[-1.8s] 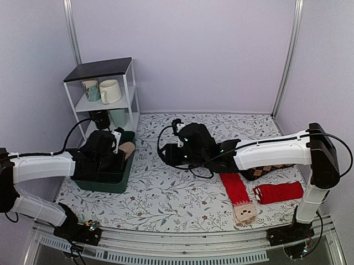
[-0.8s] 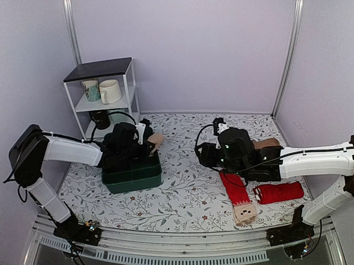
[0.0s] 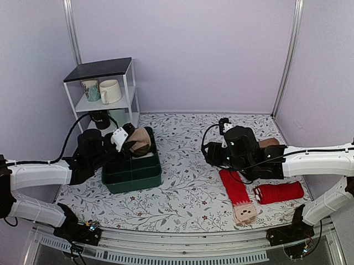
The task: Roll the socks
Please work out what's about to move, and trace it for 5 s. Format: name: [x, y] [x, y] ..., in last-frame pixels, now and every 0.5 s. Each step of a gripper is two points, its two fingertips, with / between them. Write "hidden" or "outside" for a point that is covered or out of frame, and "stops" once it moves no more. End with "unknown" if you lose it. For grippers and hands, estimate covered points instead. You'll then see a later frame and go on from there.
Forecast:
rolled beige and olive sock: [138, 142] [138, 144] [145, 144] [147, 154] [147, 146] [145, 134] [144, 132] [142, 129] [141, 127] [141, 123] [142, 121]
robot's left gripper: [131, 138]/[134, 141] [128, 140]/[131, 144] [140, 142]/[142, 146] [141, 152]/[143, 155] [141, 139]/[143, 140] [139, 129]/[141, 130] [139, 131]/[141, 132] [139, 130]/[141, 131] [141, 128]/[142, 129] stops
robot's right gripper: [203, 147]/[213, 148] [202, 148]/[212, 149] [185, 154]/[195, 151] [160, 154]/[163, 141] [155, 154]/[156, 145] [148, 144]/[155, 146] [145, 133]/[152, 139] [142, 122]/[149, 130] [142, 120]/[146, 126] [140, 118]/[143, 123] [141, 119]/[143, 120]

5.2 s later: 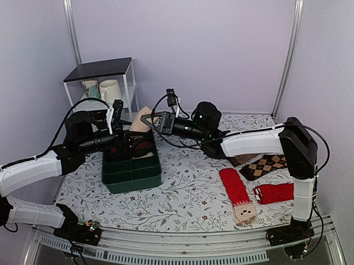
rolled beige and olive sock: [142, 121] [143, 132] [145, 148] [137, 167] [142, 173] [159, 181] [163, 183] [164, 178] [169, 153] [165, 165] [163, 156]
green divided organizer box: [131, 160] [131, 160] [131, 160] [131, 160] [133, 161] [147, 167] [152, 168] [152, 168] stops
robot's left gripper: [140, 126]/[147, 135] [119, 122]/[131, 134] [95, 117]/[114, 118] [89, 127]/[109, 125] [90, 129]/[110, 128] [94, 127]/[113, 127] [96, 127]/[115, 128] [97, 128]/[116, 129] [98, 128]/[117, 129] [100, 127]/[119, 130] [123, 126]/[126, 141]
robot's right gripper: [141, 119]/[142, 120] [142, 128]/[144, 127] [141, 149]/[143, 144] [133, 172]/[134, 166] [149, 176]/[149, 169] [171, 184]/[171, 178] [172, 188]/[171, 182] [170, 182]/[169, 176] [168, 156]/[167, 150] [165, 166]/[163, 161] [167, 149]/[162, 144]

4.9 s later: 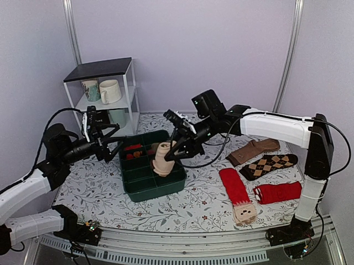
rolled beige and olive sock: [164, 159] [162, 147] [152, 150] [147, 150] [143, 146] [142, 140] [142, 137] [142, 135] [142, 130] [146, 137] [163, 156]
robot's left gripper: [118, 126]/[126, 138] [128, 130]/[125, 149] [138, 129]/[132, 149] [145, 132]/[137, 152] [146, 135]/[141, 152] [143, 134]/[143, 152] [145, 133]/[145, 149] [148, 141]/[148, 143] [145, 133]/[146, 136] [145, 139]/[146, 142] [161, 162]/[163, 164]
robot's right gripper: [166, 158]/[163, 154] [168, 146]/[162, 141] [157, 149]/[152, 144] [150, 151]/[146, 146] [143, 145]/[142, 139] [144, 138]/[143, 133] [144, 136]/[142, 131] [145, 135]/[143, 130] [147, 131]/[147, 123] [184, 125]/[187, 115] [197, 144]/[201, 134]

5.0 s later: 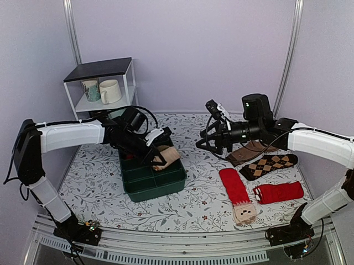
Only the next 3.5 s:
rolled beige and olive sock: [165, 157] [166, 162] [167, 166] [168, 169] stops
robot's left gripper: [162, 161]/[164, 163] [163, 163]/[165, 165] [161, 168]/[163, 171] [163, 173]/[164, 176] [164, 165]/[170, 175] [163, 161]/[170, 172] [143, 125]/[158, 143] [112, 114]/[130, 123]
robot's right gripper: [197, 144]/[201, 134] [200, 145]/[204, 135] [201, 147]/[204, 137] [201, 148]/[205, 139] [201, 150]/[205, 140] [201, 150]/[205, 140] [199, 146]/[207, 138] [206, 133]/[225, 132]

